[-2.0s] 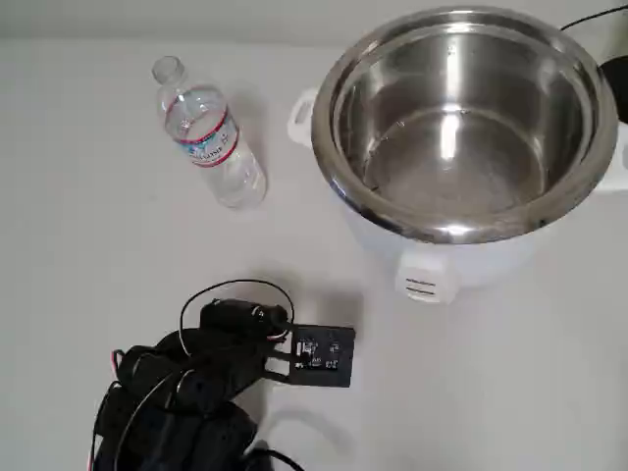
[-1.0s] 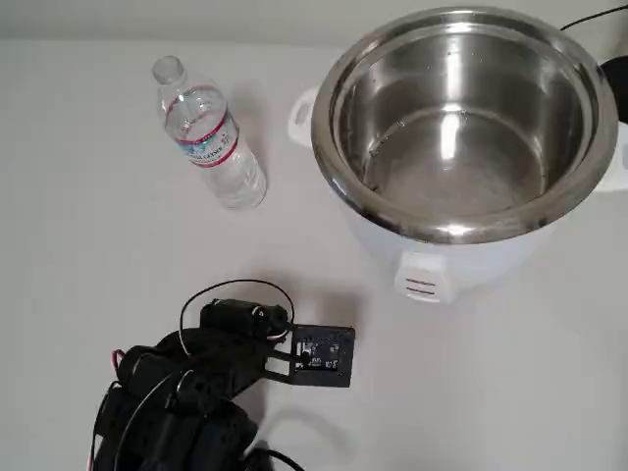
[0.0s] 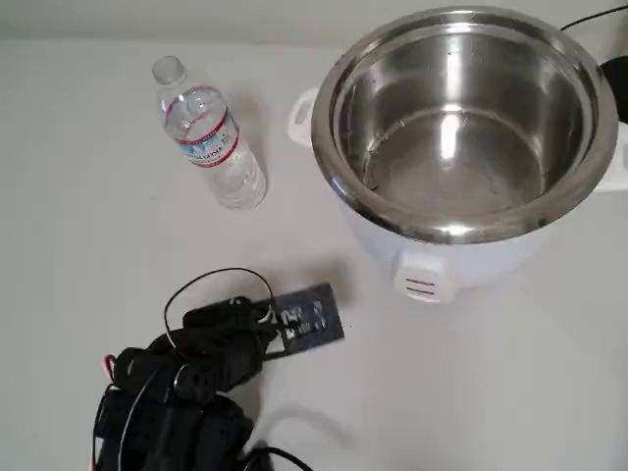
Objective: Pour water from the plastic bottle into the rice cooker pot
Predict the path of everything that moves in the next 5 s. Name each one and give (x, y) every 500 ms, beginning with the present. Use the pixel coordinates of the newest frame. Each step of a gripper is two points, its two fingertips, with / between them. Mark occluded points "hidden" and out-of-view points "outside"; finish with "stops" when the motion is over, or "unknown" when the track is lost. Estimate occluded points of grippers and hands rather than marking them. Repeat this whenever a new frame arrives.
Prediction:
clear plastic water bottle: (211, 138) (211, 138) (211, 138) (213, 135) (225, 113) (239, 77) (253, 41) (279, 20) (325, 23) (370, 25) (394, 19)
gripper: (271, 320)/(271, 320) (253, 245)/(193, 232) (247, 189)/(166, 183) (254, 146)/(177, 147) (258, 129)/(234, 130) (221, 81)/(202, 82) (209, 19)/(186, 14) (281, 37)/(264, 19) (281, 6)/outside outside outside

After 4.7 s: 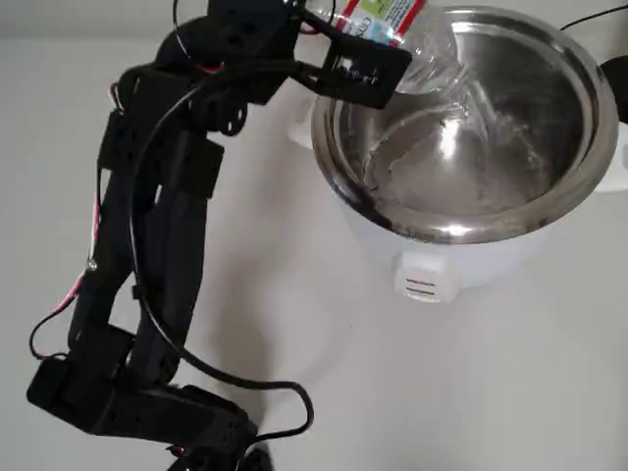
clear plastic water bottle: (389, 26) (397, 14) (402, 15) (405, 22) (410, 27) hidden hidden hidden (165, 90) (181, 119) (213, 122)
gripper: outside outside outside outside outside outside outside outside (165, 60)/(141, 61) (221, 152)/(187, 154) (265, 123)/(212, 128)

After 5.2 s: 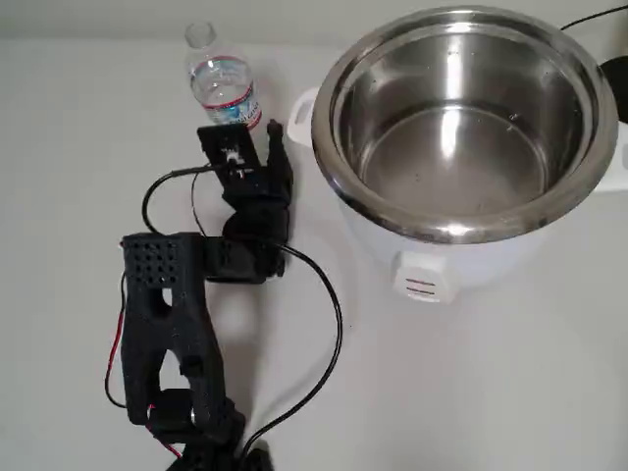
clear plastic water bottle: (228, 111) (201, 124) (207, 127) stops
gripper: (267, 122)/(210, 126) (232, 154)/(169, 158) (249, 164)/(183, 161) (255, 172)/(184, 158) (270, 207)/(221, 160) (302, 328)/(302, 323) (301, 339)/(301, 339) stops

